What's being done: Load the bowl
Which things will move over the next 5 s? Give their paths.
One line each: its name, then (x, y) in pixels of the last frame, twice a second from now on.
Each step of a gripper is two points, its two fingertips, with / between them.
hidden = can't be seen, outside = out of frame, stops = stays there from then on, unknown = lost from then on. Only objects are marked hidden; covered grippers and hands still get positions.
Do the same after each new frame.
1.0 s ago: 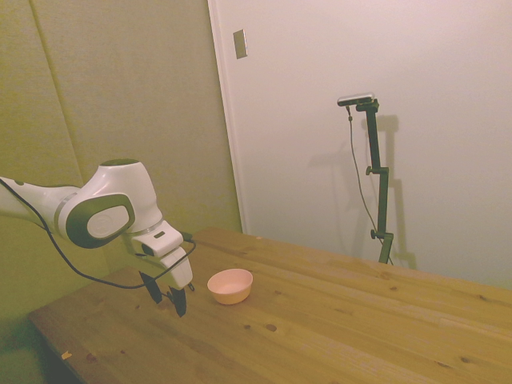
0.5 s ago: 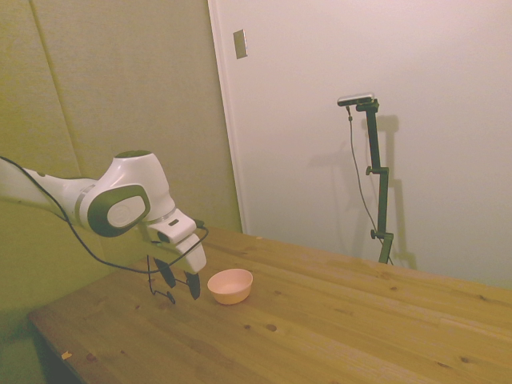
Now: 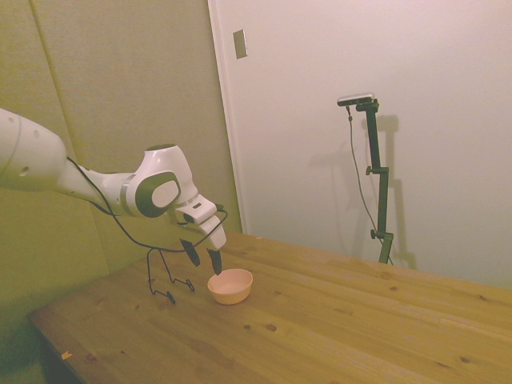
pink bowl: (230, 286) (230, 286) (230, 286) (230, 286) (234, 287) (210, 259) (191, 262) (170, 256) (168, 260) (165, 264) (166, 267)
gripper: (218, 269)/(200, 261) (226, 282)/(209, 274) (228, 283)/(212, 276) (225, 282)/(216, 278) (224, 278)/(222, 276) (209, 250)/(209, 250) (181, 246)/(181, 246) (159, 238)/(159, 238) (155, 241)/(155, 241) (154, 246)/(154, 246) (155, 248)/(155, 248)

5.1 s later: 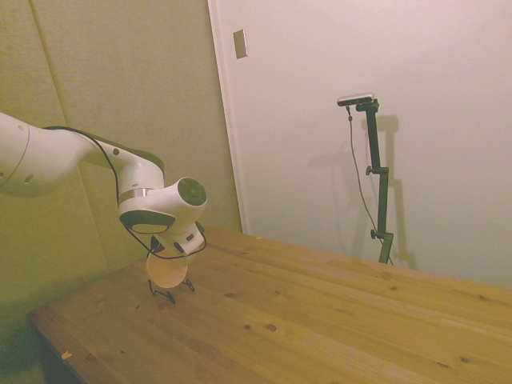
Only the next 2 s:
gripper: (155, 249)/(155, 249) (157, 252)/(157, 252) (157, 253)/(157, 253) (164, 255)/(157, 246) (180, 255)/(163, 236)

